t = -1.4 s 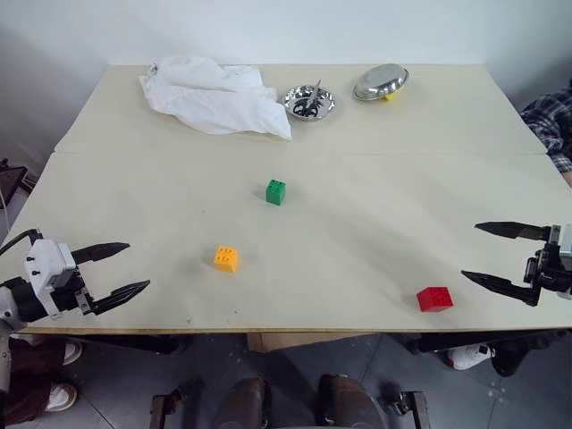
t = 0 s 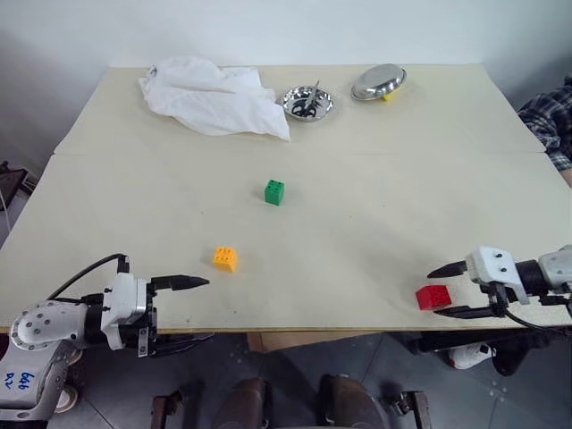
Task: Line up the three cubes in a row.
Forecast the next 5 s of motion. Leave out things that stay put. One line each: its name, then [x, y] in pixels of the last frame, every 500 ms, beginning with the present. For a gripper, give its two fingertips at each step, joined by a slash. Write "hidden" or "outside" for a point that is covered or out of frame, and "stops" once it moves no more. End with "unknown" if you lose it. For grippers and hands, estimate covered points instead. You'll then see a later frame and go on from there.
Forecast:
red cube: [434, 298] [427, 275] [388, 257] [378, 252] [377, 252] [378, 252] [380, 253] stops
green cube: [275, 192] [272, 192] [274, 192] [274, 192] [274, 192] [276, 192] [278, 191] [281, 190] [289, 189] [322, 242] [329, 251]
left gripper: [210, 282]/[214, 334] [205, 275]/[213, 325] [191, 261]/[204, 305] [186, 258]/[201, 300] [134, 261]/[162, 290] [156, 240]/[188, 261] [240, 192]/[266, 213] [273, 182]/[297, 197] [286, 183]/[305, 198] [322, 236]/[331, 255] [328, 245]/[336, 265]
right gripper: [427, 276]/[433, 312] [421, 264]/[422, 288] [384, 248]/[385, 270] [372, 238]/[379, 271] [428, 213]/[423, 253] [454, 225]/[442, 265] [455, 236]/[438, 279] [448, 247]/[429, 289] [452, 253]/[434, 296] [462, 258]/[444, 300] [466, 261]/[448, 304]

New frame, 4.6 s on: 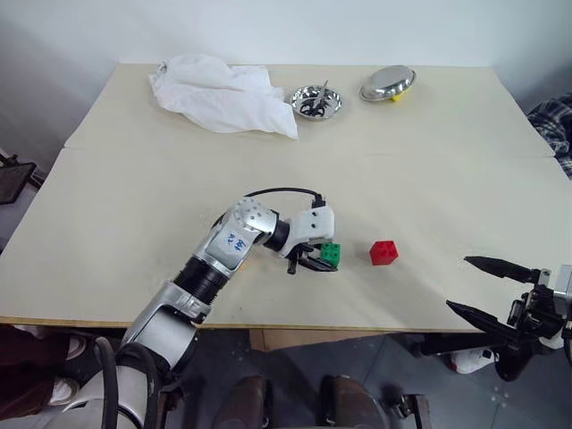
orange cube: hidden hidden [230, 255] [225, 258] [230, 257] [229, 257] [240, 257] [262, 256] [276, 254] [276, 248] [274, 247]
left gripper: [330, 249]/[338, 269] [328, 244]/[336, 265] [325, 208]/[324, 243] [181, 192]/[200, 229] [134, 268]/[168, 294] [184, 262]/[220, 278] [228, 249]/[253, 263] [256, 247]/[266, 264] [274, 244]/[275, 264] [274, 239]/[276, 259] [271, 237]/[273, 265]
right gripper: [464, 258]/[446, 301] [467, 262]/[449, 305] [458, 255]/[440, 298] [425, 234]/[416, 278] [416, 228]/[413, 272] [436, 240]/[433, 285] [448, 251]/[446, 299] [452, 262]/[448, 310] [453, 273]/[449, 320] [457, 274]/[453, 322] [455, 272]/[449, 318]

